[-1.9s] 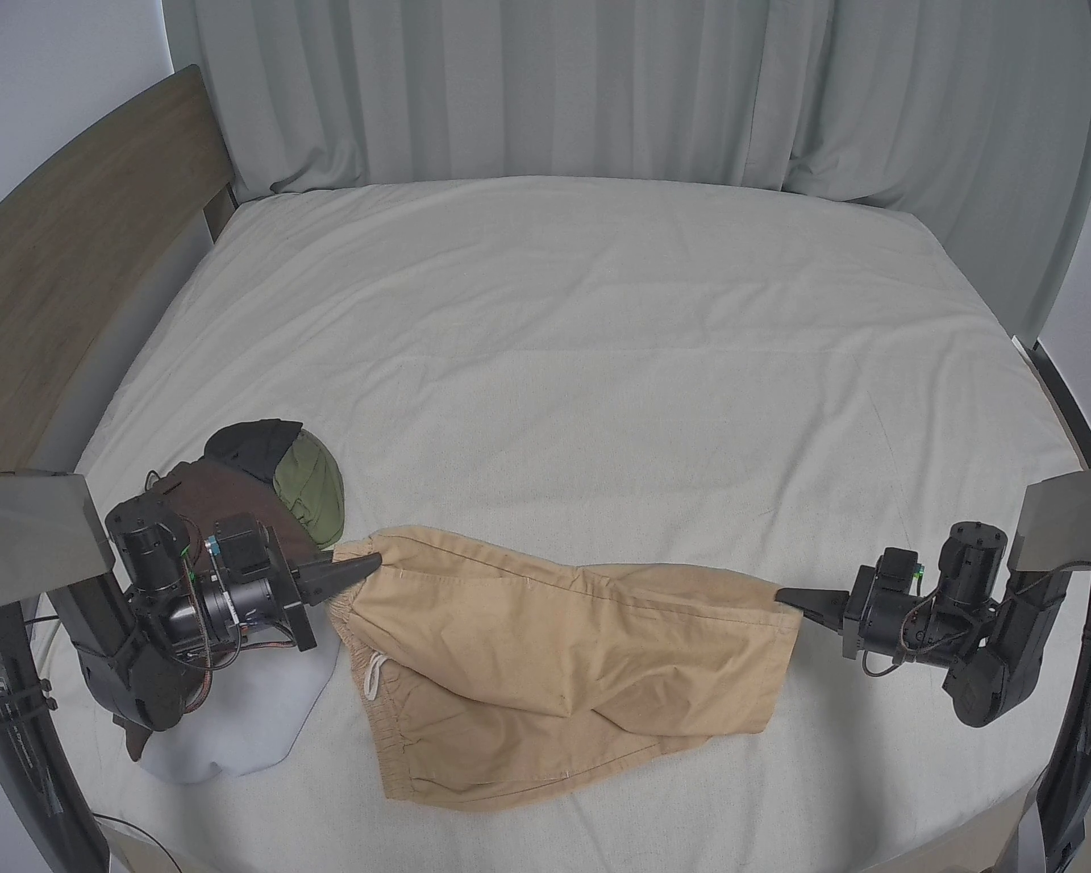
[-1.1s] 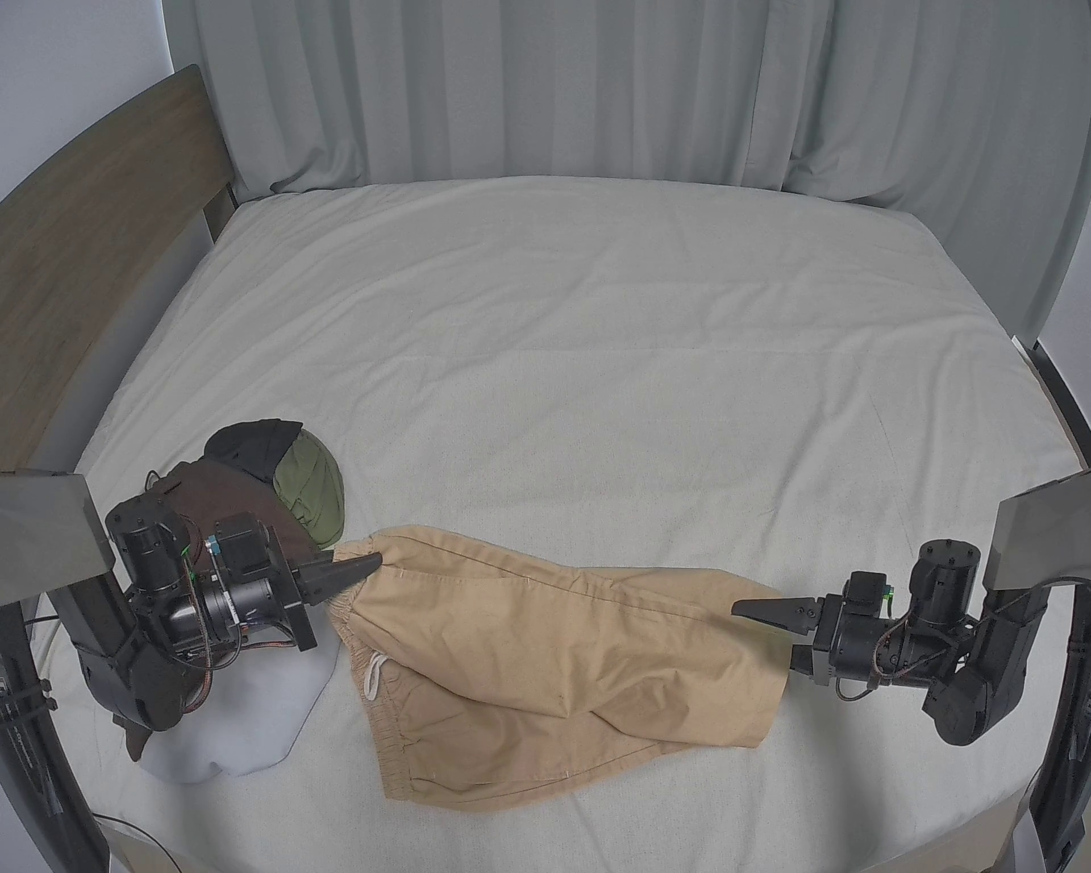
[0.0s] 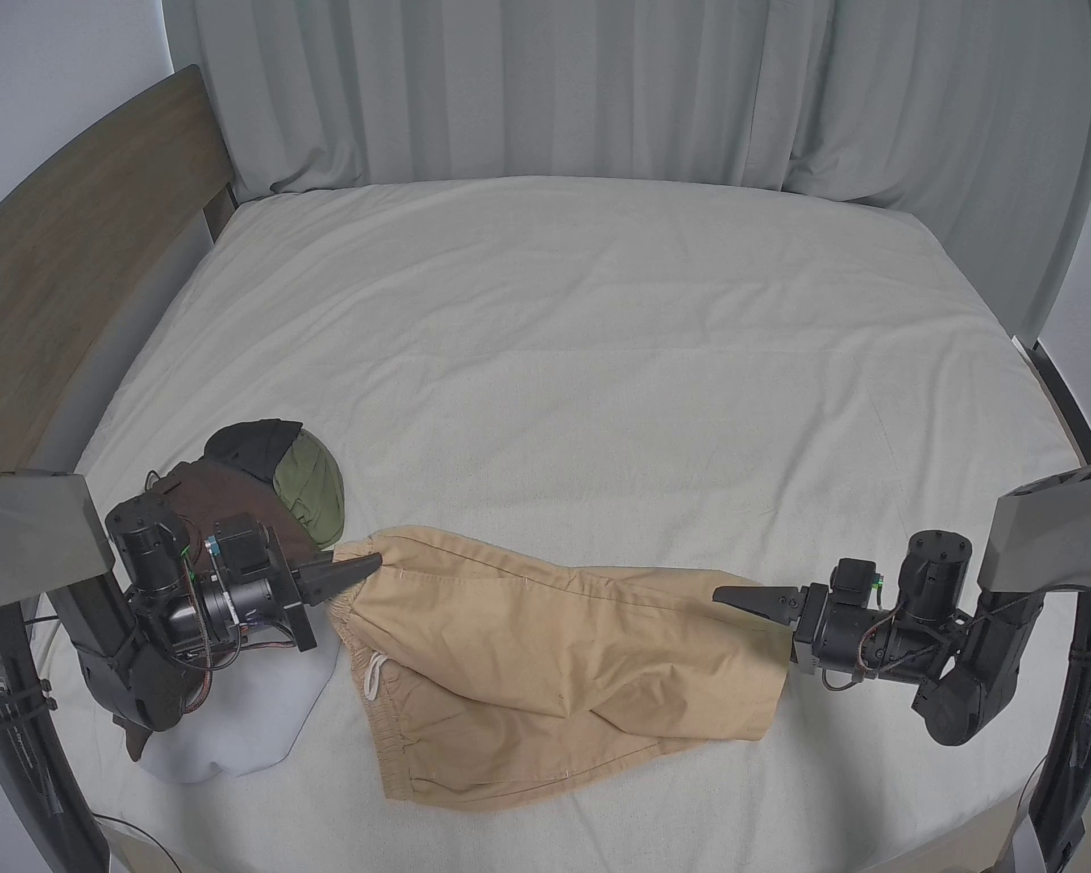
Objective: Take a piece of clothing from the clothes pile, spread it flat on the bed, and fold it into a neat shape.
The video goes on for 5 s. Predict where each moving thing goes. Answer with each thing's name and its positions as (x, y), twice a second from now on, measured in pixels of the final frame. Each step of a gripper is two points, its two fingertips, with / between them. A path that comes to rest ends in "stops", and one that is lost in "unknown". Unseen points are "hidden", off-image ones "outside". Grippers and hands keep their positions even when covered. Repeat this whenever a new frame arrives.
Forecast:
khaki drawstring shorts: (547, 663) (545, 660) (544, 655) (544, 656) (542, 655) (542, 647) (548, 625) (552, 612) (556, 602) (560, 592) (561, 588)
robot's left gripper: (377, 557)/(380, 560) (378, 551)/(380, 555) (380, 538)/(383, 542) (381, 537)/(383, 541) (380, 537)/(383, 541) (381, 528)/(384, 532) (376, 490)/(378, 493) (368, 463)/(371, 466) (365, 456)/(368, 460) (357, 454)/(360, 458) (350, 448)/(352, 451)
robot's right gripper: (717, 591)/(736, 626) (734, 602)/(735, 603) (732, 595)/(733, 596) (716, 607)/(735, 619) (719, 601)/(735, 611) (729, 594)/(730, 595) (751, 545)/(752, 545) (772, 509)/(773, 509) (785, 482)/(786, 482) (797, 460)/(798, 461) (804, 456)/(805, 456)

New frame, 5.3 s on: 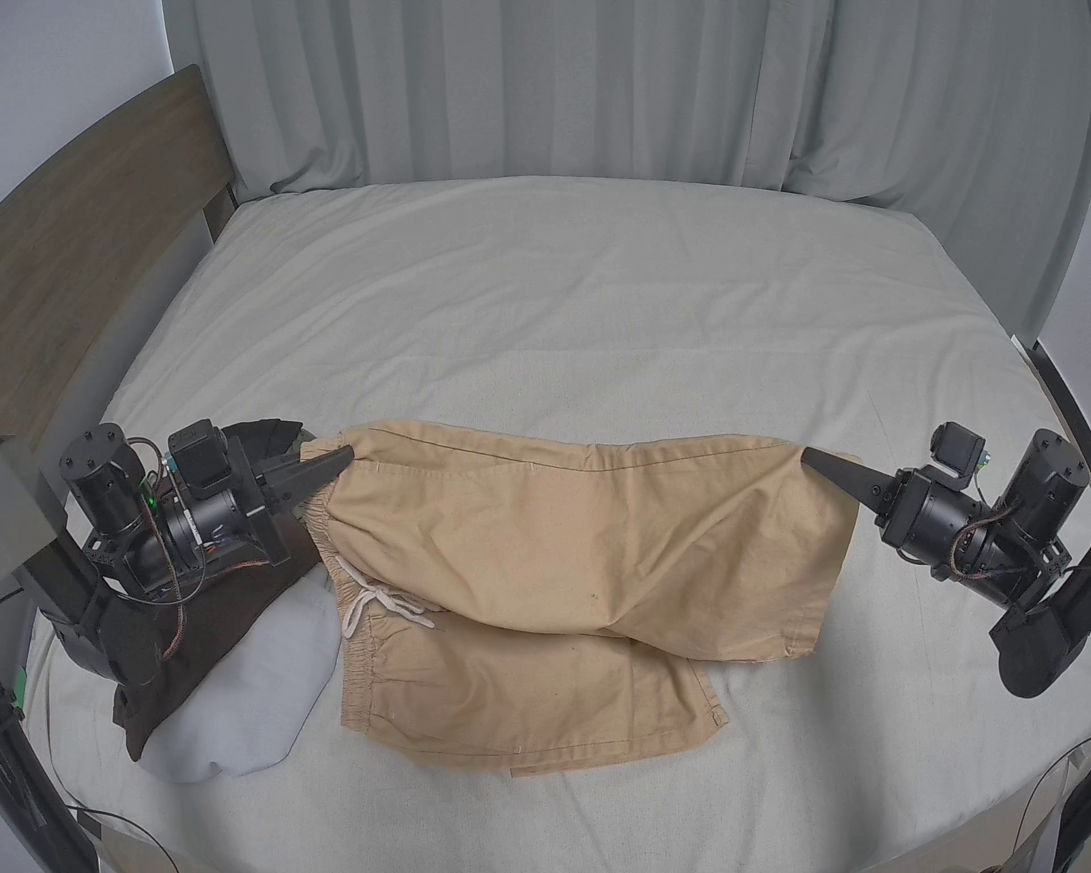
khaki drawstring shorts: (561, 587) (557, 580) (549, 576) (545, 575) (544, 576) (545, 573) (549, 569) (552, 565) stops
robot's left gripper: (347, 450)/(350, 454) (335, 443)/(337, 446) (325, 431)/(327, 434) (323, 428)/(325, 431) (323, 430)/(326, 432) (328, 428)/(331, 430) (348, 416)/(351, 418) (370, 411)/(373, 412) (379, 396)/(382, 397) (390, 388)/(393, 388) (392, 391)/(395, 390)
robot's right gripper: (808, 450)/(808, 450) (818, 449)/(819, 449) (822, 462)/(823, 461) (821, 473)/(822, 472) (818, 473)/(819, 473) (810, 448)/(811, 448) (799, 420)/(800, 420) (786, 405)/(788, 405) (774, 383)/(776, 383) (760, 391)/(761, 391) (757, 390)/(759, 390)

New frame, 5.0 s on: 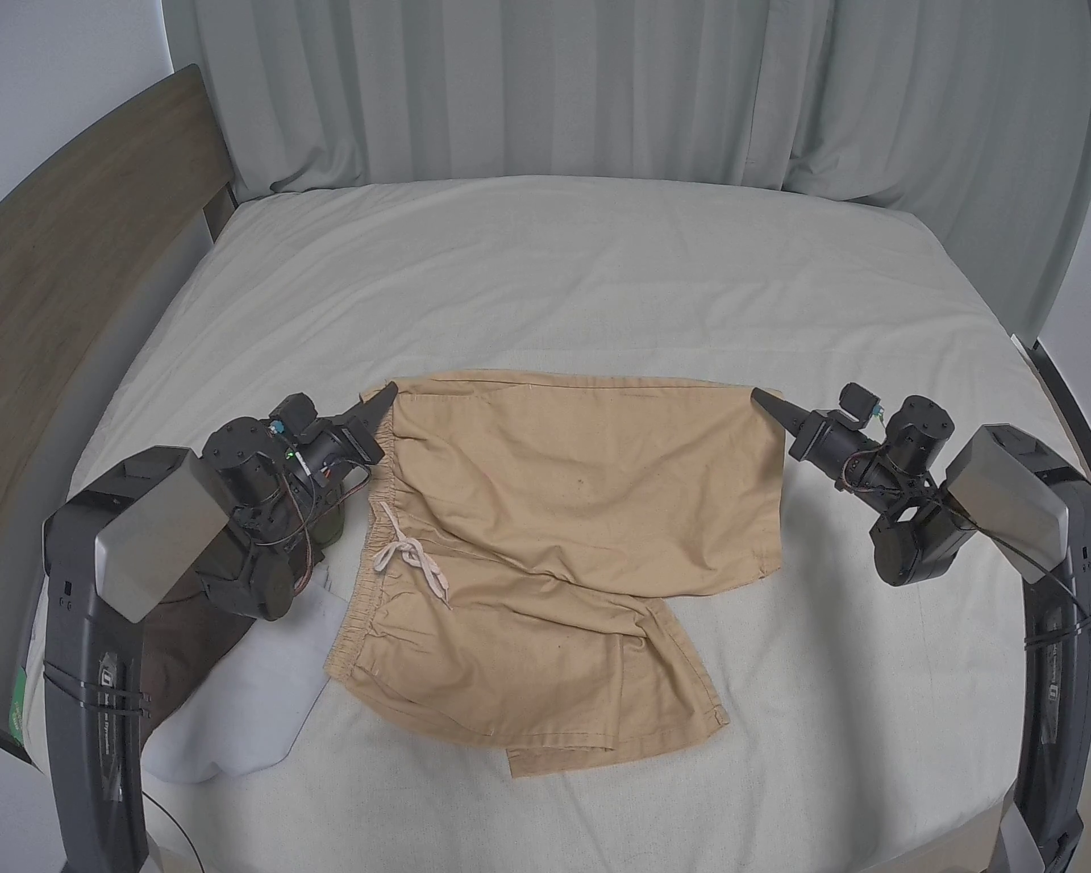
khaki drawstring shorts: (552, 559) (552, 559) (544, 578) (544, 584) stops
robot's left gripper: (392, 391)/(395, 390) (392, 396)/(395, 395) (378, 407)/(421, 396) (372, 440)/(415, 427) (332, 480)/(373, 467) (300, 458)/(324, 486) (301, 483)/(336, 549) (315, 502)/(353, 585) (323, 512)/(361, 593) stops
robot's right gripper: (757, 390)/(759, 390) (759, 387)/(760, 387) (751, 394)/(777, 396) (760, 424)/(788, 427) (769, 473)/(801, 468) (818, 476)/(842, 463) (815, 502)/(837, 486) (784, 564)/(809, 549) (745, 653)/(773, 640) (718, 698)/(750, 687) (705, 716)/(741, 707)

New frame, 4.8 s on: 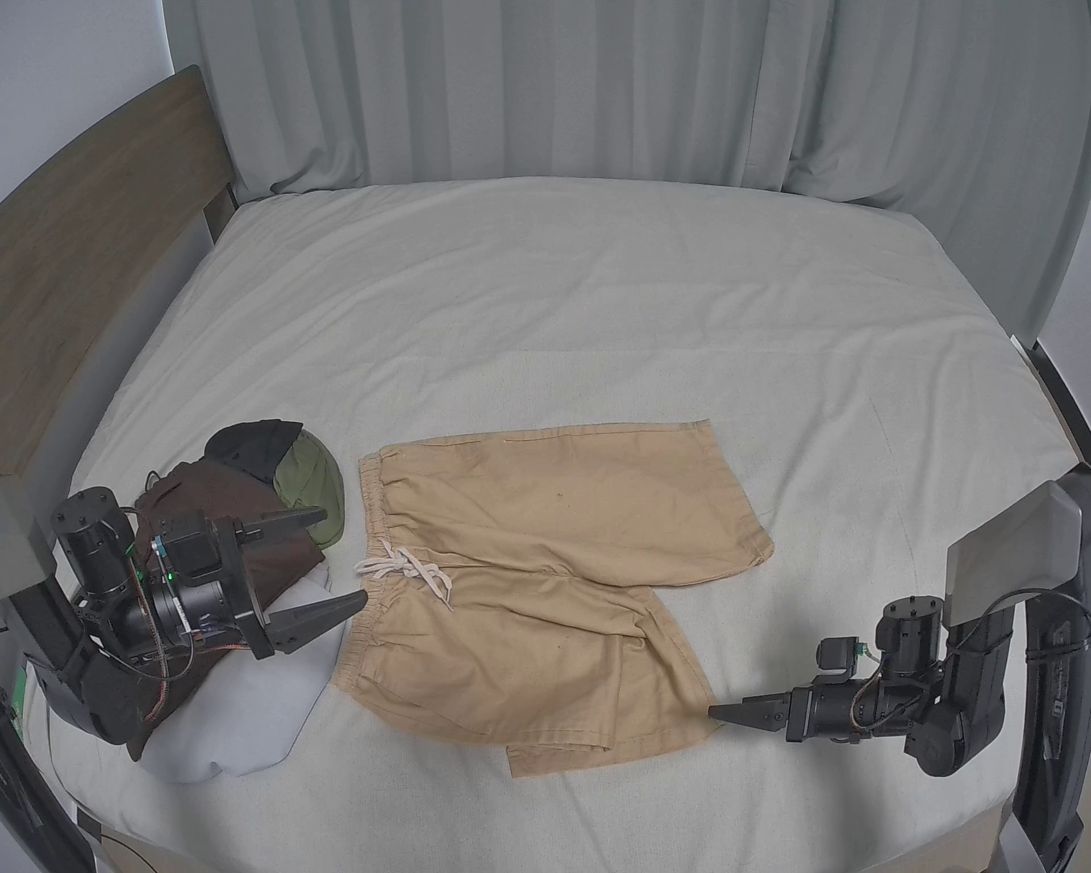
robot's right gripper: (711, 708)/(745, 699) (699, 726)/(735, 717) (687, 731)/(723, 720) (686, 717)/(720, 708) (711, 705)/(713, 705) (746, 654)/(748, 654) (762, 621)/(764, 620) (758, 581)/(760, 580) (754, 557)/(756, 556) (738, 564)/(771, 552) (737, 617)/(779, 590)

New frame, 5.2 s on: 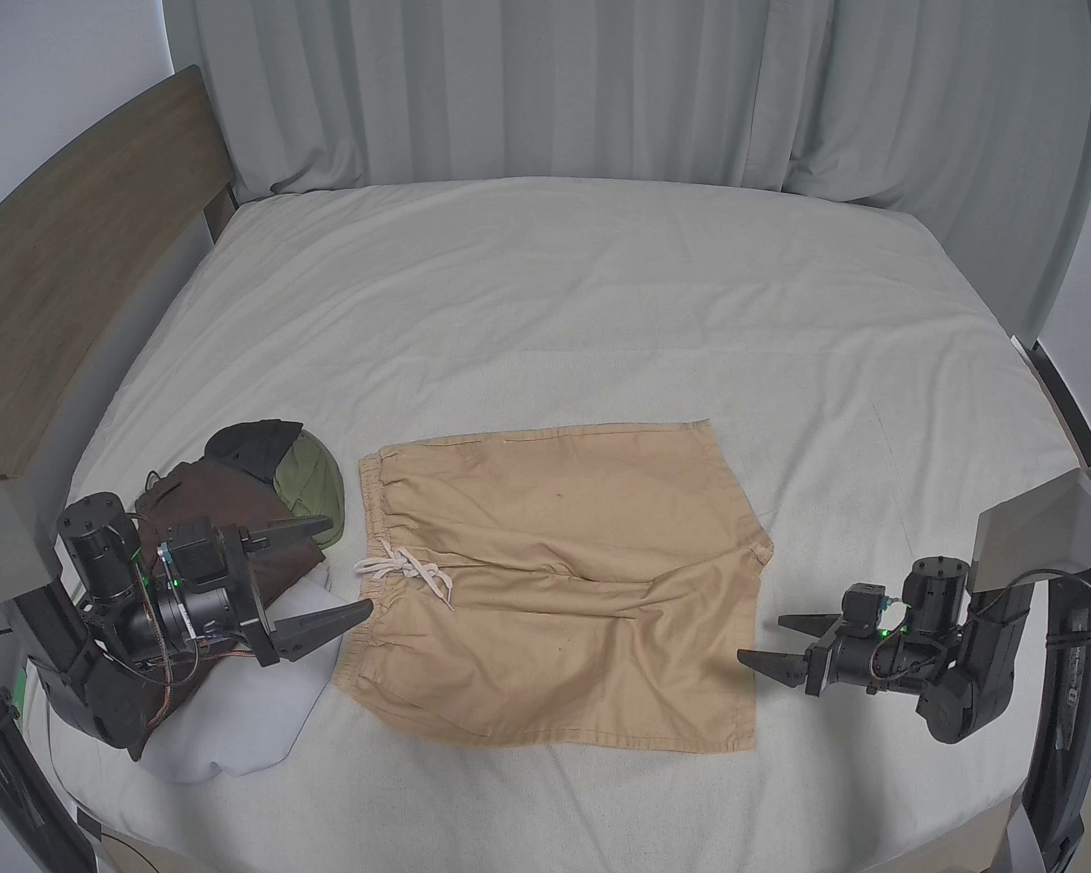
robot's left gripper: (332, 525)/(369, 605) (332, 535)/(369, 614) (335, 548)/(371, 628) (334, 548)/(370, 628) (333, 548)/(369, 627) (334, 548)/(370, 627) (334, 550)/(370, 629) (335, 565)/(371, 638) (322, 598)/(354, 640) (322, 634)/(353, 662) (321, 651)/(352, 672)
robot's right gripper: (740, 649)/(781, 617) (743, 681)/(780, 647) (740, 711)/(776, 679) (728, 741)/(765, 709) (709, 756)/(745, 722) (722, 741)/(734, 731) (747, 732)/(749, 730) (763, 732)/(765, 731) stops

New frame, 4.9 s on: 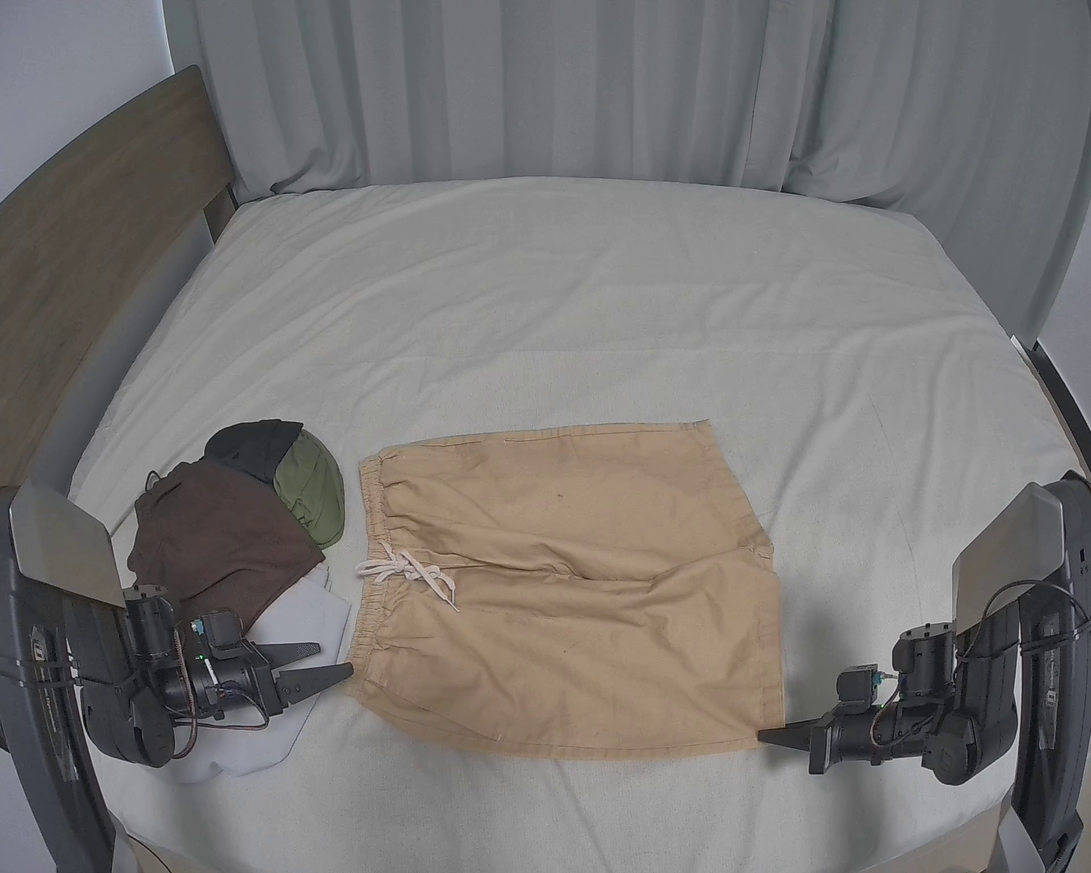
khaki drawstring shorts: (566, 593) (566, 593) (566, 593) (566, 593) (566, 593) (566, 595) (569, 603) (571, 608) (571, 612) (572, 621) (573, 632)
robot's left gripper: (320, 649)/(351, 670) (325, 662)/(358, 678) (336, 674)/(367, 681) (350, 682)/(385, 684) (356, 682)/(383, 683) (368, 686)/(371, 686) (367, 707)/(370, 708) (367, 713)/(370, 713) (367, 725)/(369, 726) (367, 731)/(370, 732) (365, 756)/(368, 758)
robot's right gripper: (762, 732)/(764, 731) (762, 732)/(764, 731) (762, 732)/(764, 731) (762, 733)/(764, 731) (762, 733)/(764, 731) (763, 734)/(765, 733) (775, 755)/(777, 753) (777, 760)/(779, 759) (777, 764)/(780, 762) (778, 769)/(780, 767) (781, 794)/(783, 792)

